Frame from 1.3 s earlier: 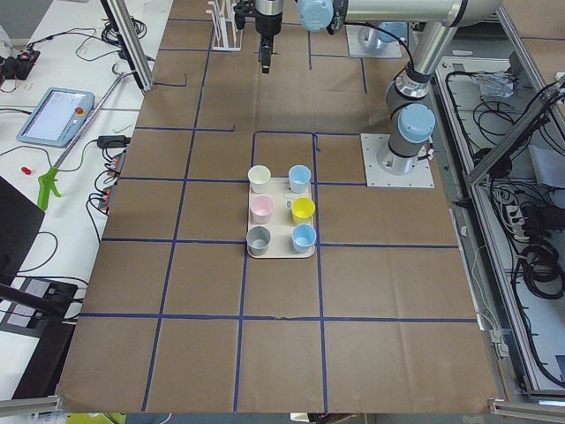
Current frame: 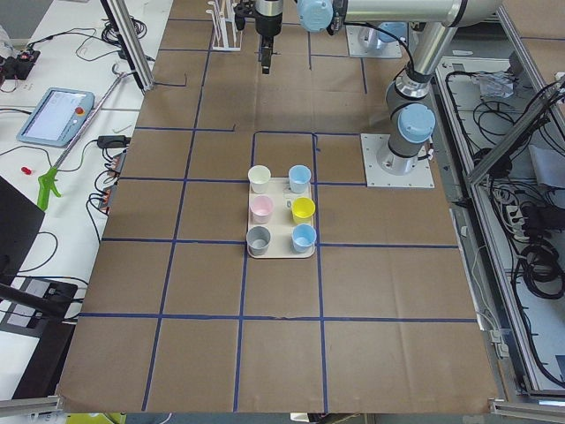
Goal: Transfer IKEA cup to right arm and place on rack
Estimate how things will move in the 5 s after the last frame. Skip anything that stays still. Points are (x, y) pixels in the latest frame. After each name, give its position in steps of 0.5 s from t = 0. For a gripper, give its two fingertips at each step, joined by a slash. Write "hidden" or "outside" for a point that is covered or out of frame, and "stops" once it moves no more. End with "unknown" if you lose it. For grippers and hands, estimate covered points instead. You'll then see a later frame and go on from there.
cream plastic cup: (260, 178) (260, 178) (260, 178) (260, 178) (260, 178) (260, 178) (259, 179) (259, 180) (259, 181) (252, 169) (241, 149)
robot's left gripper: (266, 74)/(267, 56) (268, 78)/(269, 60) (264, 104)/(266, 84) (263, 132)/(266, 112) (257, 156)/(260, 136) (254, 169)/(257, 149) (258, 175)/(261, 155) (261, 179)/(263, 160) (261, 180)/(262, 170) (257, 170)/(257, 169) (250, 151)/(250, 150)
robot's right gripper: outside outside outside outside (257, 1)/outside outside outside outside/(256, 2) outside/(264, 5) outside/(270, 0) outside

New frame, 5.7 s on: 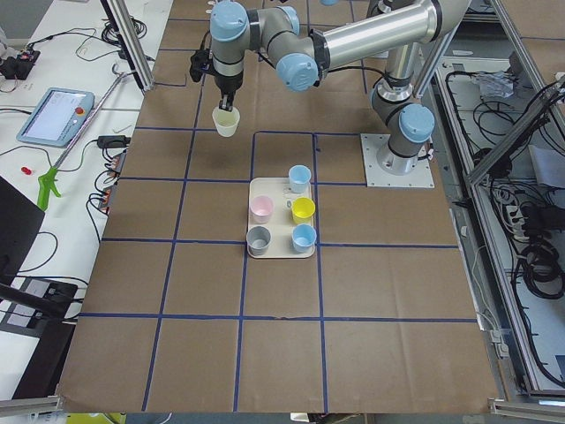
cream plastic cup: (226, 122) (216, 84) (206, 45) (228, 37) (254, 32) (259, 30) stops
robot's left gripper: (224, 100)/(225, 99) (211, 53)/(212, 52) (218, 32)/(218, 31) (244, 34)/(245, 33) (267, 28)/(267, 28) (270, 26)/(270, 26) stops
robot's right gripper: outside outside/(268, 4) outside/(267, 5) outside/(268, 7) outside/(268, 14) outside/(269, 20) (263, 5)/(274, 26) (266, 12)/(278, 32) (260, 13)/(274, 33) (255, 19)/(269, 38) (253, 19)/(267, 39)

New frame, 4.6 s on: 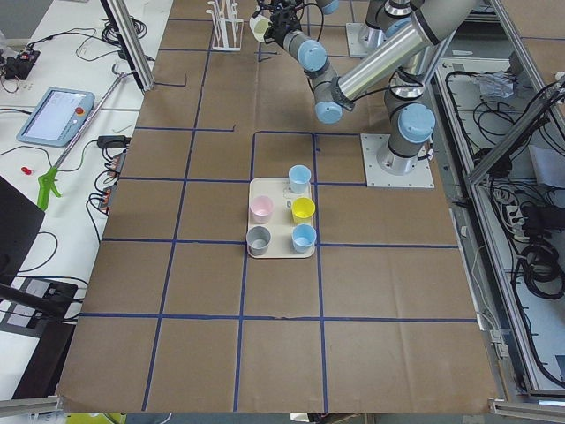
cream plastic cup: (260, 28) (260, 28) (260, 28) (260, 28) (260, 28) (253, 23) (239, 14) (225, 4) hidden hidden hidden
robot's left gripper: (270, 24)/(271, 24) (271, 24)/(271, 24) (270, 24)/(271, 24) (270, 24)/(271, 24) (264, 27)/(273, 22) (254, 36)/(274, 23) (239, 49)/(257, 33) (217, 68)/(227, 46) (222, 66)/(225, 44) (261, 73)/(259, 54) (276, 83)/(274, 64)
robot's right gripper: (254, 20)/(268, 39) (252, 18)/(266, 38) (251, 19)/(265, 38) (252, 22)/(262, 37) (252, 23)/(263, 38) (251, 23)/(262, 37) (236, 6)/(245, 20) outside/(224, 7) outside outside outside

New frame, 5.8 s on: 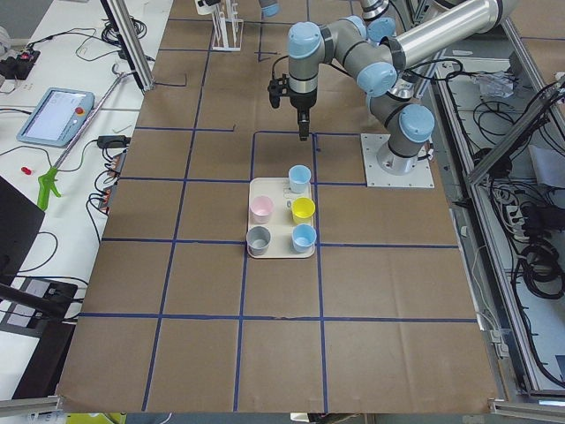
cream plastic cup: (205, 4) (208, 14) (210, 19) stops
light blue plastic cup: (299, 178) (299, 178) (299, 178) (299, 178) (299, 179) (299, 180) (281, 162) (252, 131) (222, 101) (224, 76) (228, 51)
robot's left gripper: (303, 139)/(302, 118) (303, 158)/(302, 138) (301, 171)/(300, 151) (303, 178)/(302, 159) (305, 178)/(304, 164) (302, 172)/(302, 171) (290, 161)/(290, 160) (260, 130)/(260, 130) (223, 83)/(223, 83) (214, 38)/(215, 37) (234, 31)/(235, 30)
robot's right gripper: (199, 4)/outside (203, 8)/(206, 1) (203, 6)/outside outside outside outside outside/(245, 0) outside/(251, 6) stops

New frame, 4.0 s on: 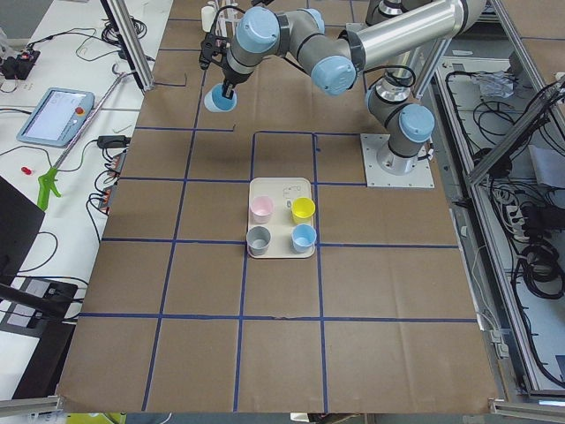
light blue plastic cup: (220, 99) (224, 74) (229, 49) (238, 38) (245, 36) stops
robot's left gripper: (221, 80)/(221, 79) (215, 36)/(216, 35) (236, 32)/(237, 32) (252, 37)/(253, 37) (256, 35)/(257, 35) stops
robot's right gripper: outside/(252, 4) outside/(252, 4) outside/(252, 4) outside/(252, 5) outside/(255, 12) outside/(260, 19) (250, 5)/(263, 23) (250, 7)/(264, 25) (246, 12)/(261, 29) (244, 16)/(260, 33) (241, 22)/(257, 38)

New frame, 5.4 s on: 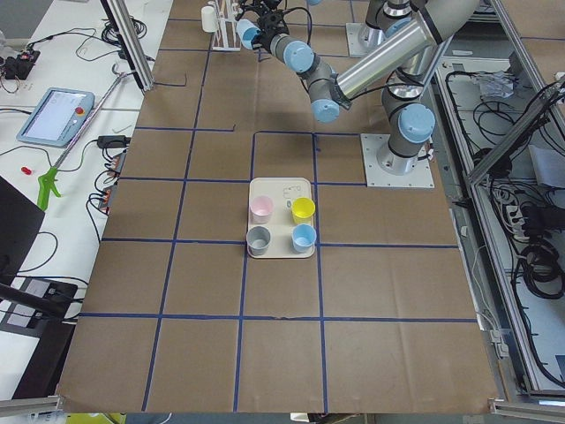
robot's left gripper: (259, 33)/(260, 33) (259, 33)/(260, 33) (259, 33)/(259, 32) (256, 34)/(262, 31) (249, 39)/(269, 26) (238, 49)/(258, 34) (226, 47)/(243, 27) (211, 58)/(222, 36) (227, 60)/(231, 38) (257, 77)/(256, 58) (265, 78)/(265, 61)
robot's right gripper: (238, 22)/(254, 39) (237, 25)/(252, 40) (238, 28)/(250, 40) (238, 28)/(250, 40) (238, 28)/(250, 40) (230, 20)/(242, 32) outside/(224, 9) outside outside outside outside

